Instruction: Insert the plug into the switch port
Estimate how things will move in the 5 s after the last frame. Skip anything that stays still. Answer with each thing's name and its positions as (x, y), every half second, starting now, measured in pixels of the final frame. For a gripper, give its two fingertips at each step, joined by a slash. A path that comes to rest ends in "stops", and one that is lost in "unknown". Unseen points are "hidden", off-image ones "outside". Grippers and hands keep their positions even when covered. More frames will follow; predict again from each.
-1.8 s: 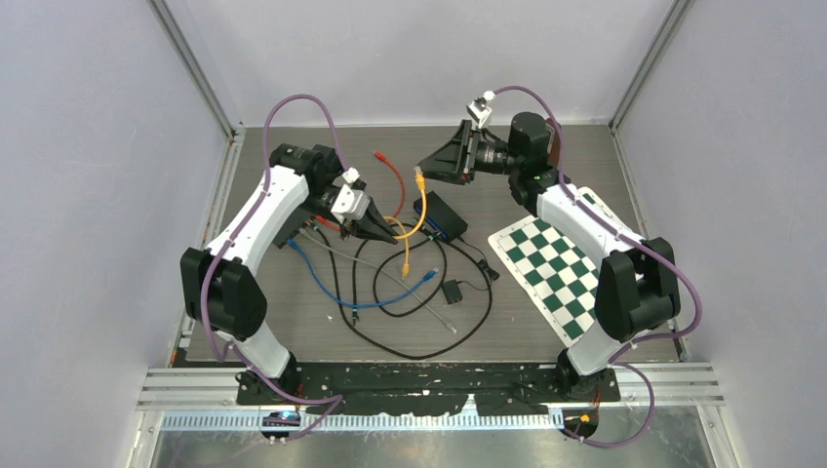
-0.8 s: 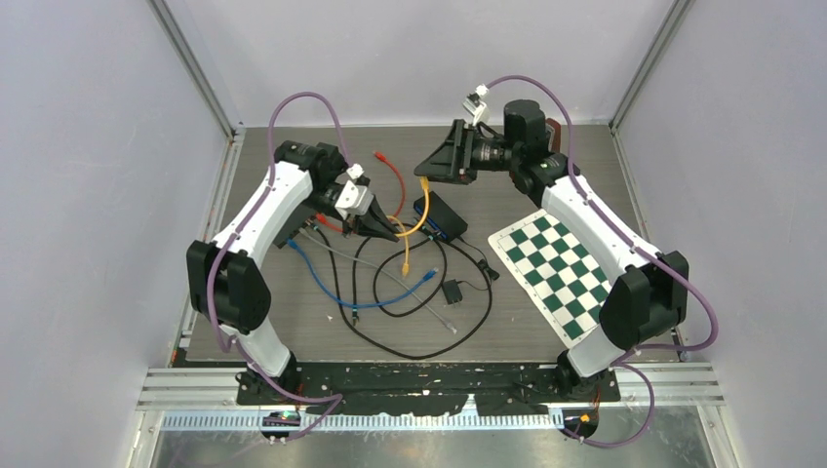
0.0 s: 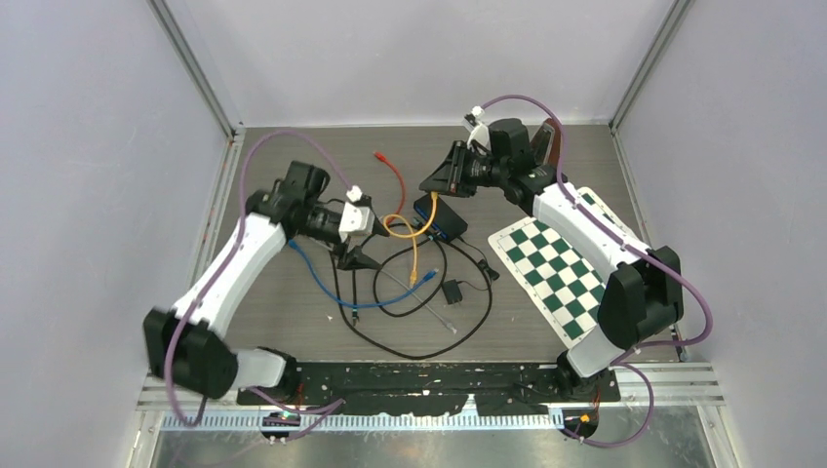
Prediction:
yellow ethernet cable: (411, 233) (413, 233) (415, 234) (415, 235) (415, 235) (415, 235) (417, 237) (419, 238) (421, 239) stops
robot's left gripper: (390, 236)/(384, 266) (359, 177)/(383, 214) (393, 197)/(413, 225) (420, 225)/(429, 242) (421, 227)/(421, 228) (405, 226)/(406, 227) (407, 231)/(408, 232) (410, 232)/(411, 233) (412, 231)/(412, 232) (410, 224)/(413, 230) (416, 205)/(424, 219)
robot's right gripper: (423, 187)/(425, 188) (439, 187)/(442, 189) (430, 205)/(433, 208) (437, 215)/(439, 218) (429, 201)/(443, 217) (452, 188)/(466, 193) (449, 185)/(452, 183) (431, 206)/(433, 207) (432, 210)/(432, 211) (432, 206)/(432, 206) (425, 208)/(425, 209)

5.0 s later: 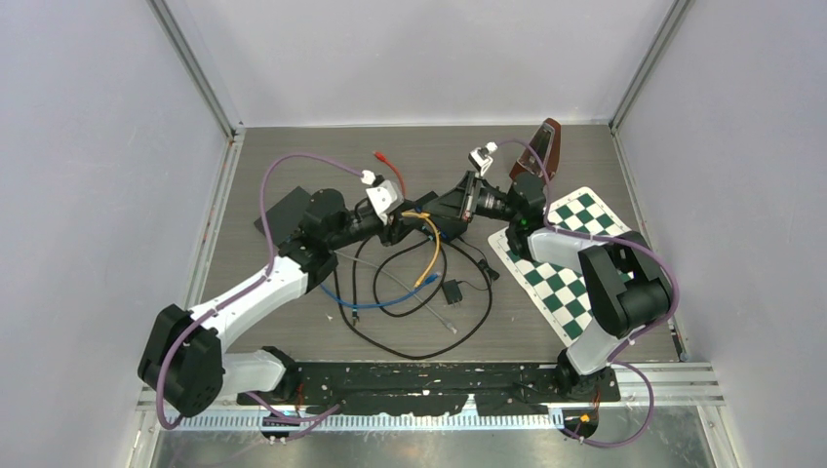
yellow ethernet cable: (428, 240) (429, 242) (429, 242) (378, 232) (316, 170) (322, 206) (334, 217) (345, 218) (356, 217) stops
robot's left gripper: (418, 206)/(425, 219) (420, 214)/(424, 223) (420, 217)/(421, 218) (368, 199)/(369, 199) (304, 134)/(305, 135) (371, 226)/(372, 226) (393, 242)/(394, 243) (407, 243)/(408, 243) (415, 237)/(416, 238) stops
robot's right gripper: (424, 208)/(424, 209) (423, 209)/(423, 210) (421, 208)/(422, 211) (427, 178)/(441, 182) (448, 173)/(475, 171) (446, 202)/(471, 197) (428, 211)/(447, 202) (423, 215)/(436, 208) (424, 216)/(435, 210) stops

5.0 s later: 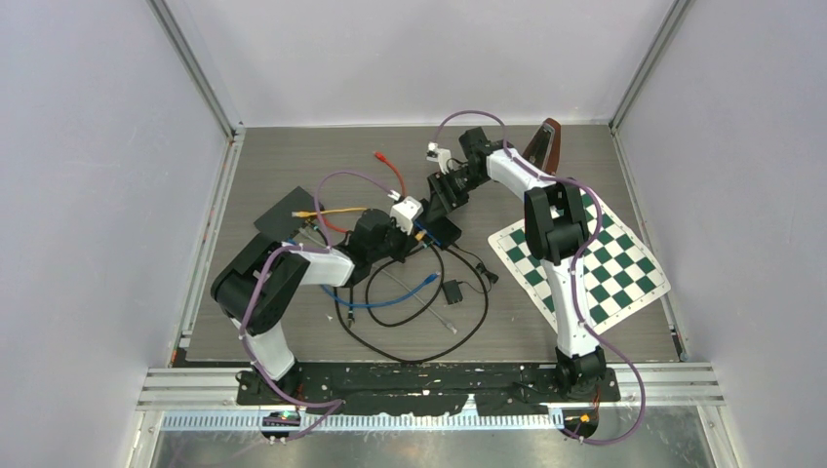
yellow ethernet cable: (359, 217) (360, 218) (361, 220) (367, 228) (370, 234) (371, 235) stops
robot's left gripper: (416, 239)/(417, 240) (418, 240)/(418, 241) (418, 242)/(419, 243) (423, 246)/(424, 247) (426, 252)/(427, 253) (426, 252)/(427, 252) (433, 248)/(434, 249) (425, 250)/(426, 250) (429, 248)/(430, 249) stops

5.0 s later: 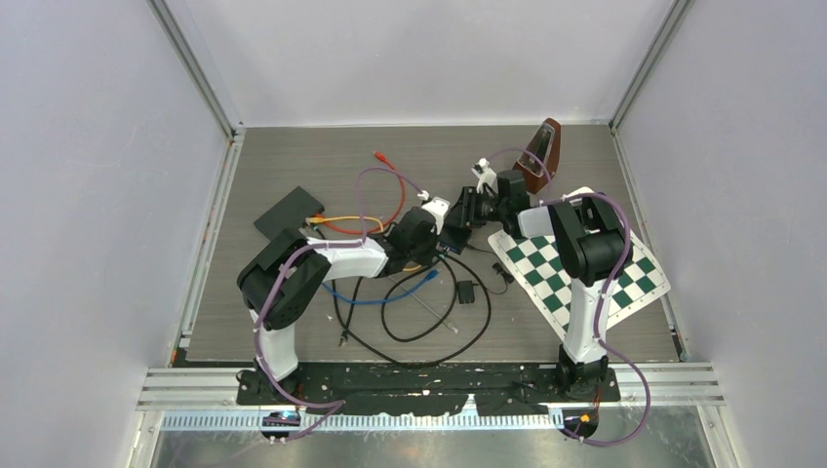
robot's left gripper: (432, 247)/(433, 247) (425, 205)/(438, 210) (410, 231)/(424, 239) (351, 218)/(369, 220) (319, 256)/(340, 254) (318, 263)/(339, 262) (325, 265)/(345, 265) (330, 267)/(350, 269) (359, 273)/(376, 278) (378, 283)/(392, 290) (386, 278)/(395, 283)
robot's right gripper: (439, 224)/(446, 224) (449, 204)/(460, 209) (450, 222)/(464, 223) (437, 224)/(451, 219) (435, 268)/(446, 265) (446, 277)/(455, 274) (448, 270)/(448, 270) (459, 286)/(460, 286) (466, 289)/(467, 289) (473, 288)/(474, 288) (478, 288)/(479, 288)

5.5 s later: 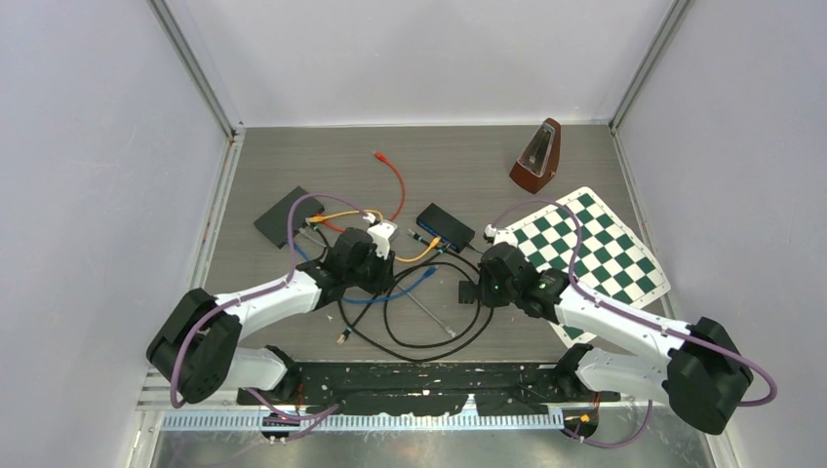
robot's left gripper: (389, 278)/(394, 281) (353, 246)/(372, 252) (309, 244)/(349, 251) (314, 256)/(352, 262) (330, 217)/(364, 224) (340, 208)/(367, 208) (356, 218)/(379, 217) (344, 222)/(369, 223) (344, 238)/(369, 240) (333, 252)/(358, 255) (323, 250)/(351, 253)
robot's right gripper: (477, 295)/(478, 295) (460, 285)/(478, 281) (471, 269)/(484, 265) (458, 251)/(474, 246) (441, 213)/(461, 208) (438, 216)/(455, 211) (442, 220)/(461, 215) (439, 226)/(459, 213) (451, 236)/(472, 223) (430, 224)/(452, 208) (424, 218)/(440, 205)

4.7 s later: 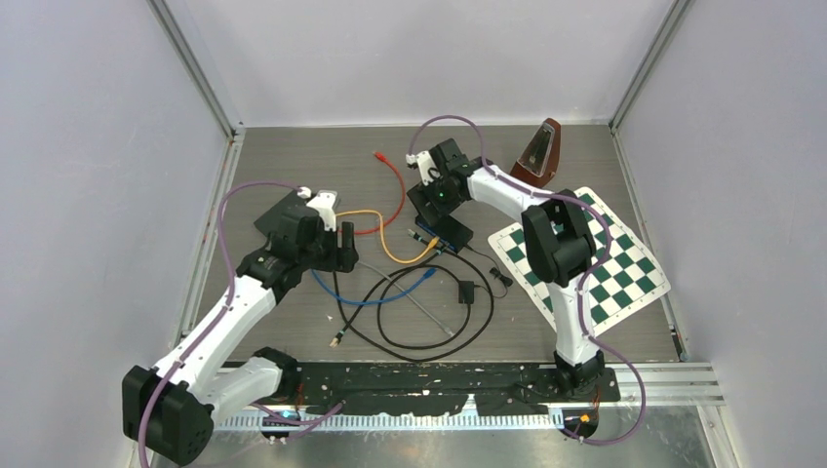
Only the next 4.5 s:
yellow ethernet cable: (380, 234) (376, 229) (376, 229) (376, 229) (376, 229) (376, 229) (377, 226) (394, 204) (403, 196) (404, 197)
black and blue network switch: (445, 229) (438, 222) (438, 222) (438, 222) (438, 222) (438, 222) (440, 222) (457, 216) (465, 213) (467, 212)
robot's left gripper: (330, 251)/(356, 255) (314, 250)/(343, 253) (286, 250)/(319, 244) (277, 248)/(309, 237) (276, 246)/(308, 235) (274, 246)/(306, 235) (267, 243)/(299, 230) (265, 243)/(298, 230) (271, 243)/(303, 232) (312, 240)/(346, 240)
robot's right gripper: (424, 225)/(445, 209) (425, 202)/(438, 192) (427, 190)/(447, 175) (412, 206)/(431, 189) (393, 208)/(411, 195) (368, 218)/(384, 210) (369, 227)/(382, 223) (389, 206)/(390, 205) (400, 167)/(416, 166) (432, 195)/(465, 187)

